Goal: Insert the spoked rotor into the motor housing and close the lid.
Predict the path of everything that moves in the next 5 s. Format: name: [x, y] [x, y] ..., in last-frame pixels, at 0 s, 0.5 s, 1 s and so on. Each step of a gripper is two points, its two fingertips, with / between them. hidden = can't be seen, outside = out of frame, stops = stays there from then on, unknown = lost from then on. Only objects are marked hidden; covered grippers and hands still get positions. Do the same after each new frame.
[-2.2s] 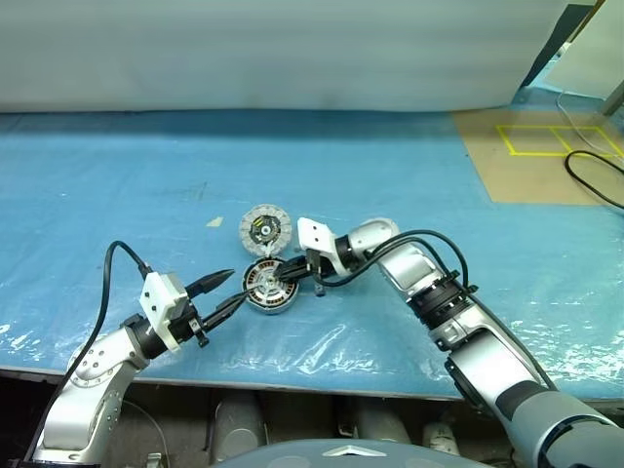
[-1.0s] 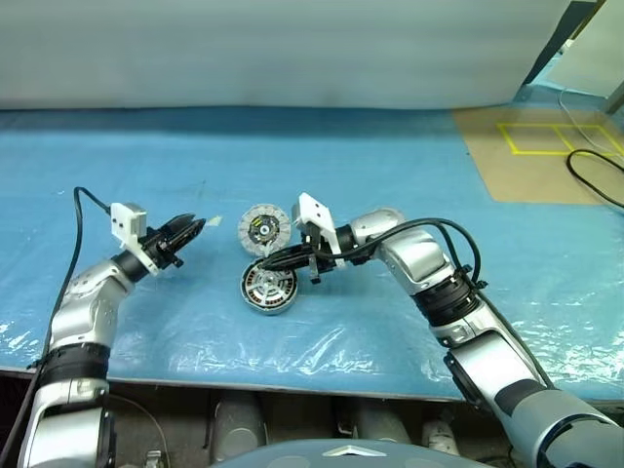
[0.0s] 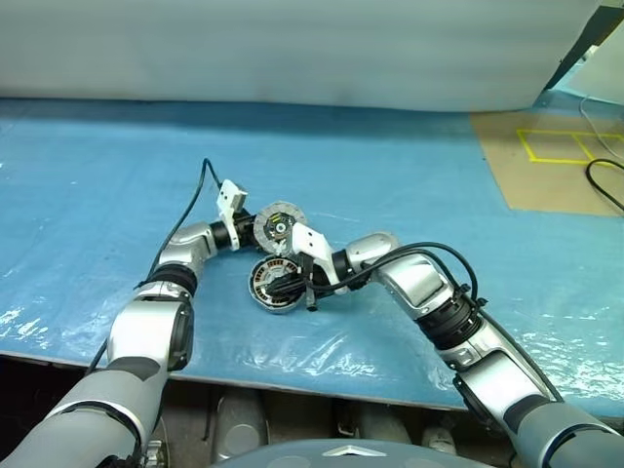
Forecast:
round metal motor lid: [280, 227] [286, 229] [292, 231] [295, 270] [296, 278] [287, 279] [286, 279] [283, 280] [282, 284] stops
left gripper: [273, 218]/[276, 223] [284, 218]/[287, 223] [297, 217]/[299, 223] [297, 262]/[298, 266] [303, 257]/[303, 261] [266, 234]/[268, 237] [247, 278]/[249, 281] [242, 280]/[244, 283] [236, 277]/[238, 281] [220, 280]/[222, 283] [229, 281]/[231, 284]
right gripper: [265, 292]/[265, 288] [316, 270]/[316, 267] [375, 248]/[375, 245] [368, 255]/[368, 252] [347, 251]/[348, 248] [305, 263]/[309, 233] [282, 284]/[286, 244] [281, 298]/[279, 258] [276, 289]/[275, 262] [273, 280]/[273, 261] [284, 299]/[282, 256]

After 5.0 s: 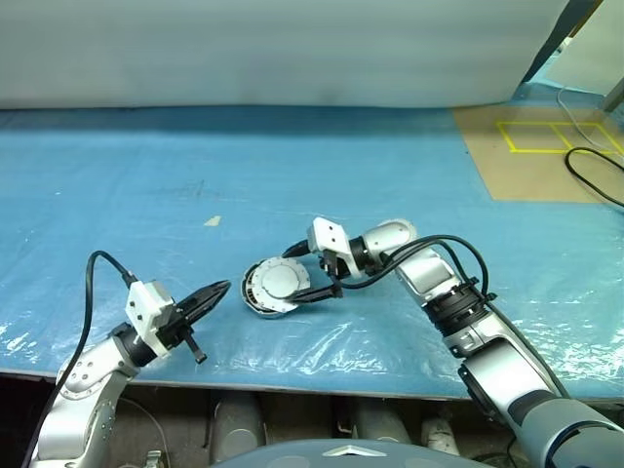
round metal motor lid: [281, 285] [281, 283] [276, 281] [269, 278] [263, 277] [261, 277] [263, 276] stops
left gripper: [229, 281]/[231, 284] [232, 281]/[234, 285] [232, 279]/[234, 283] [232, 277]/[234, 280] [232, 276]/[234, 279] [244, 277]/[246, 280] [242, 280]/[244, 283] [246, 278]/[248, 281] stops
right gripper: [284, 299]/[282, 256] [278, 298]/[276, 261] [272, 296]/[271, 261] [265, 293]/[265, 258] [258, 292]/[259, 258] [256, 292]/[257, 257] [257, 291]/[259, 256] [259, 296]/[262, 255] [293, 236]/[304, 217] [286, 281]/[292, 280] [273, 267]/[281, 272]

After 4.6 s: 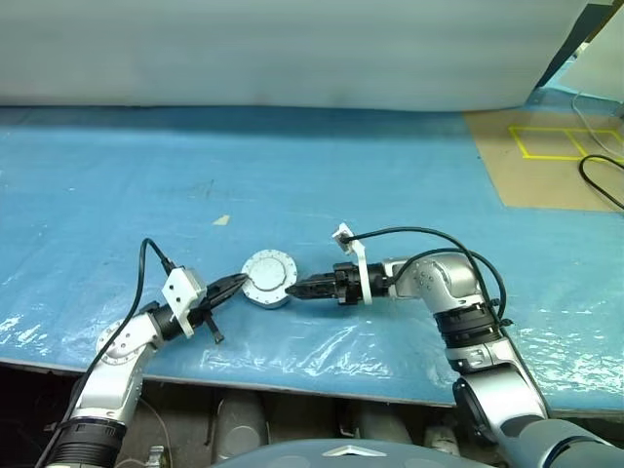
round metal motor housing: [269, 281] [268, 277] [265, 280] [264, 283] [267, 275] [286, 238] [276, 209] [274, 205] [273, 207] [273, 206] [262, 200]
round metal motor lid: [269, 276] [266, 272] [263, 276] [261, 283] [265, 274] [285, 234] [275, 206] [273, 201] [272, 203] [272, 203] [261, 198]
left gripper: [247, 274]/[249, 277] [246, 274]/[248, 278] [242, 274]/[244, 277] [241, 264]/[243, 268] [233, 244]/[235, 248] [219, 235]/[218, 241] [224, 217]/[223, 229] [244, 211]/[248, 224] [269, 197]/[268, 218] [283, 191]/[277, 211] [274, 186]/[268, 205]
right gripper: [285, 290]/[290, 292] [270, 261]/[279, 267] [270, 267]/[279, 270] [270, 265]/[279, 269] [276, 257]/[284, 263] [301, 219]/[304, 230] [293, 191]/[297, 206] [292, 186]/[296, 202] stops

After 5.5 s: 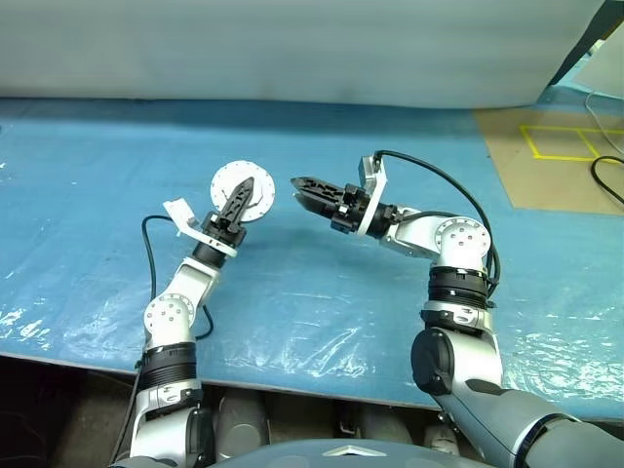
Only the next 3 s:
round metal motor housing: [243, 193] [181, 182] [183, 202] [170, 208] [160, 210] stops
round metal motor lid: [242, 191] [180, 179] [182, 199] [168, 204] [158, 206] stops
left gripper: [253, 177]/[250, 196] [190, 165]/[189, 185] [193, 188]/[192, 206] [159, 197]/[160, 214] [140, 205]/[145, 218] [214, 212]/[228, 228] [270, 227]/[288, 254]
right gripper: [291, 180]/[294, 195] [289, 181]/[293, 195] [286, 181]/[290, 196] [284, 181]/[289, 195] [295, 185]/[300, 196] [323, 207]/[332, 205] [338, 229]/[354, 215]

